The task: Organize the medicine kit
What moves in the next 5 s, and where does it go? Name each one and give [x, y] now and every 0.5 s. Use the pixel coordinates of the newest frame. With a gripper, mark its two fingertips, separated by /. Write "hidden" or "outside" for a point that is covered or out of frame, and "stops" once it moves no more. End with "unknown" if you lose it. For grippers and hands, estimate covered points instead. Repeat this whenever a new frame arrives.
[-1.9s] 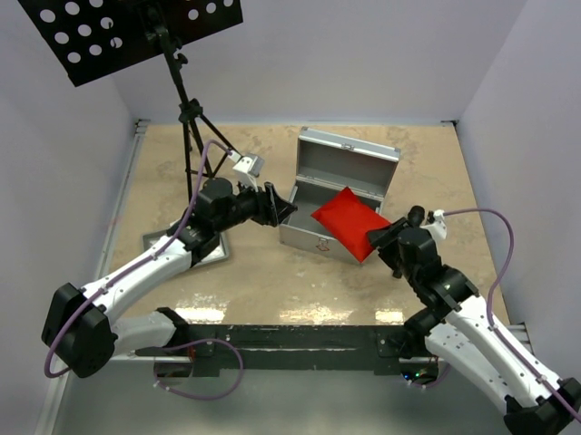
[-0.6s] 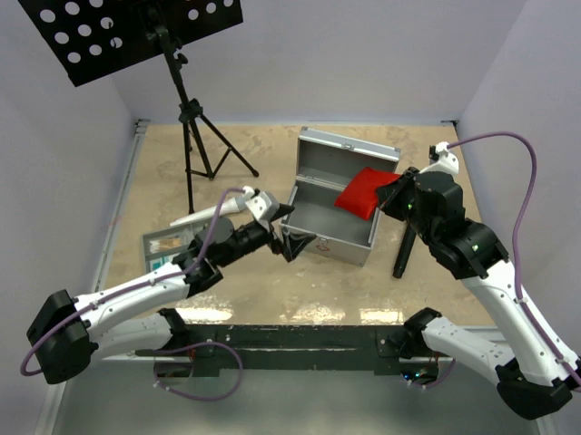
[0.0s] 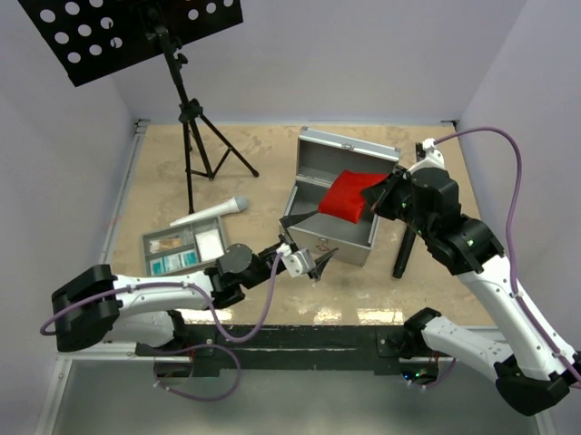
red first aid pouch: [350, 195] [345, 194] [340, 192] [331, 193] [319, 205] [324, 227] [327, 228] [326, 222] [326, 216] [329, 225] [329, 225]
robot's left gripper: [319, 211]/[337, 246] [330, 200]/[349, 226] [341, 194]/[348, 202] [337, 197]/[337, 197] [303, 194]/[303, 194] [313, 225]/[313, 225] [317, 202]/[317, 202] [319, 197]/[319, 197] [313, 207]/[324, 195] [265, 195]/[271, 188] [208, 214]/[237, 200]
robot's right gripper: [364, 191]/[364, 191] [358, 189]/[358, 189] [356, 189]/[356, 189] [348, 182]/[367, 189] [374, 172]/[391, 181] [387, 179]/[403, 187] [390, 179]/[407, 187] [391, 178]/[410, 186] [388, 178]/[408, 186] [376, 182]/[397, 187] [327, 201]/[348, 199]

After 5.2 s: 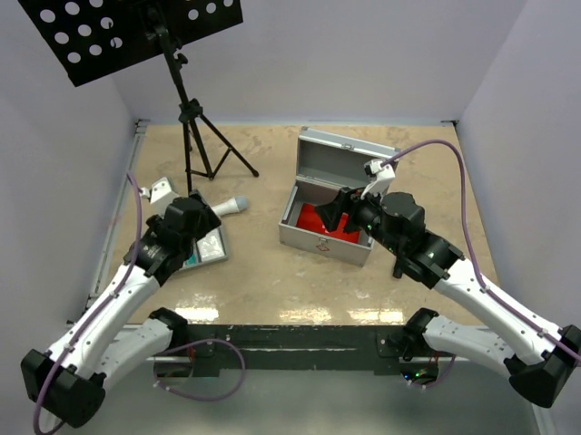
grey supply tray: [185, 247] [185, 247] [185, 247] [185, 247] [188, 247] [196, 236] [234, 217] [303, 212] [326, 214] [336, 214] [335, 213]
robot's left gripper: [184, 229]/[211, 212] [190, 233]/[207, 226] [190, 233]/[204, 227] [191, 230]/[196, 228] [193, 233]/[195, 232] [197, 219]/[197, 219] [242, 199]/[242, 199] [313, 196]/[313, 196] [347, 194]/[347, 194] [349, 199]/[349, 199] [346, 200]/[346, 200]
robot's right gripper: [316, 207]/[337, 202] [314, 200]/[336, 193] [314, 204]/[335, 196] [314, 204]/[335, 196] [313, 205]/[334, 197] [313, 205]/[335, 198] [327, 180]/[352, 175] [373, 173]/[401, 177] [388, 180]/[416, 185] stops

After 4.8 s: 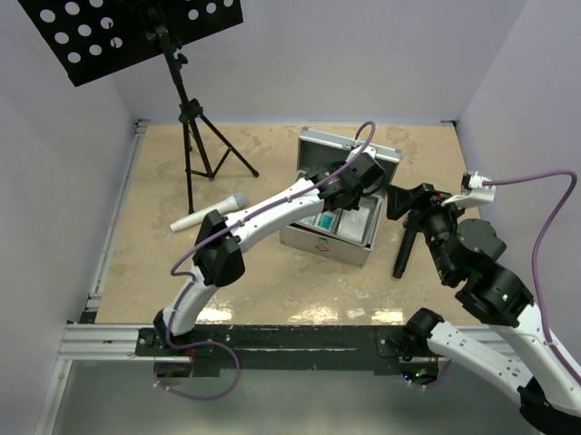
silver metal medicine case: [340, 198] [340, 197] [340, 197] [339, 197] [339, 198] [339, 199] [339, 199] [339, 199] [339, 199] [335, 199] [324, 196]
grey supply tray: [334, 214] [335, 213] [337, 211] [337, 211] [333, 217] [330, 217] [329, 217] [329, 217] [329, 217] [325, 216] [312, 213]
robot's left gripper: [346, 199]/[346, 199] [347, 200]/[347, 200] [350, 198]/[350, 198] [348, 198]/[351, 199] [334, 209]/[344, 212] [296, 216]/[308, 218] [249, 199]/[267, 197] [258, 186]/[272, 182] [255, 187]/[267, 182] [256, 212]/[266, 211] [260, 239]/[269, 239]
robot's right gripper: [388, 184]/[416, 189] [387, 184]/[415, 190] [386, 186]/[414, 191] [384, 187]/[412, 192] [384, 187]/[412, 192] [377, 190]/[405, 195] [363, 203]/[379, 207] [362, 209]/[383, 221] [355, 222]/[377, 235] [356, 227]/[371, 236] [340, 235]/[351, 241]

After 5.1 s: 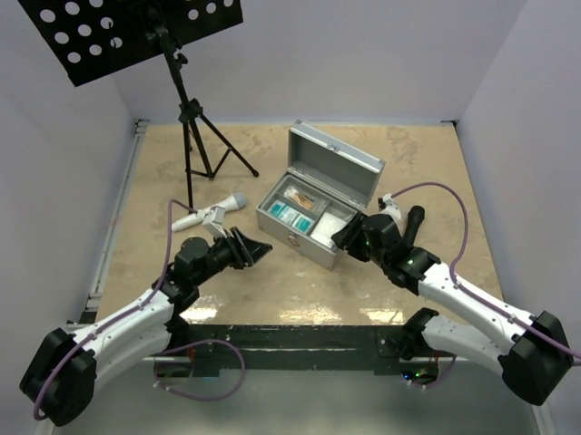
silver metal medicine case: [320, 196] [316, 194] [314, 193] [314, 193] [314, 193] [314, 193] [314, 193] [322, 197] [330, 201] stops
robot's left gripper: [262, 246]/[270, 245] [265, 249]/[271, 247] [272, 265]/[278, 259] [267, 241]/[274, 237] [250, 228]/[266, 227] [252, 240]/[269, 238] [261, 241]/[277, 237] [268, 239]/[285, 235] [270, 235]/[288, 233] [266, 226]/[283, 224] [257, 232]/[273, 230]
robot's right gripper: [333, 237]/[344, 243] [322, 238]/[335, 244] [319, 238]/[333, 243] [326, 215]/[344, 220] [324, 204]/[346, 203] [314, 203]/[333, 198] [317, 225]/[328, 222] [309, 239]/[319, 236] [304, 244]/[314, 241] [300, 194]/[327, 191] [368, 144]/[399, 154]

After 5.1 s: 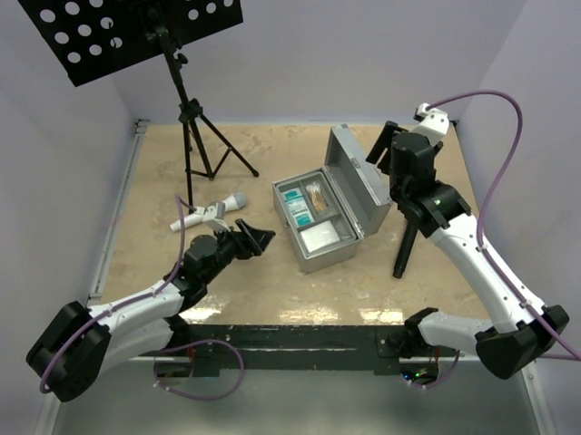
silver metal medicine case: [332, 202] [326, 206] [321, 210] [321, 212] stops
robot's left gripper: [257, 233]/[273, 231] [257, 242]/[274, 239] [258, 244]/[275, 241] [259, 245]/[275, 241] [256, 241]/[271, 237] [271, 243]/[280, 237] [276, 244]/[283, 235] [263, 227]/[270, 217] [213, 185]/[224, 187] [249, 234]/[254, 220] [265, 230]/[273, 218]
robot's right gripper: [380, 143]/[407, 152] [370, 154]/[388, 159] [341, 180]/[357, 182] [323, 189]/[340, 189] [320, 192]/[333, 191] [317, 193]/[331, 192] stops

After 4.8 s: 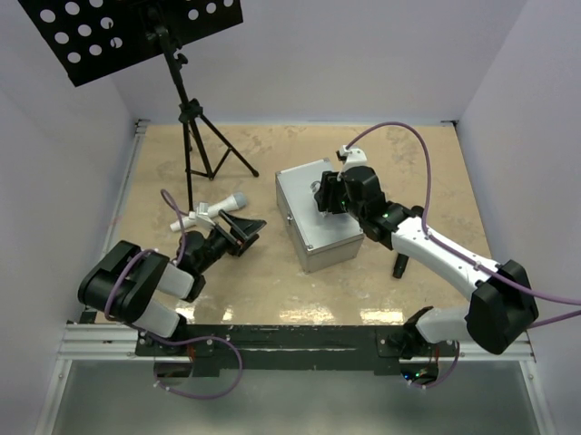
silver metal medicine case: [320, 215] [320, 215] [320, 214] [322, 214] [325, 213] [324, 212] [315, 212] [309, 211] stops
robot's left gripper: [258, 233]/[264, 221] [278, 222]/[287, 212] [282, 220]/[291, 210] [277, 223]/[287, 212] [278, 214]/[286, 202] [290, 203]/[295, 193] [284, 229]/[285, 220] [274, 245]/[274, 236] [271, 240]/[271, 231] [261, 175]/[266, 178] [260, 159]/[263, 159]
robot's right gripper: [316, 195]/[331, 193] [316, 195]/[330, 193] [315, 195]/[330, 193] [322, 194]/[327, 193] [324, 193]/[327, 193] [339, 190]/[342, 190] [320, 191]/[323, 190] [302, 193]/[307, 189] [302, 188]/[333, 169] [323, 189]/[325, 189] [331, 209]/[331, 209]

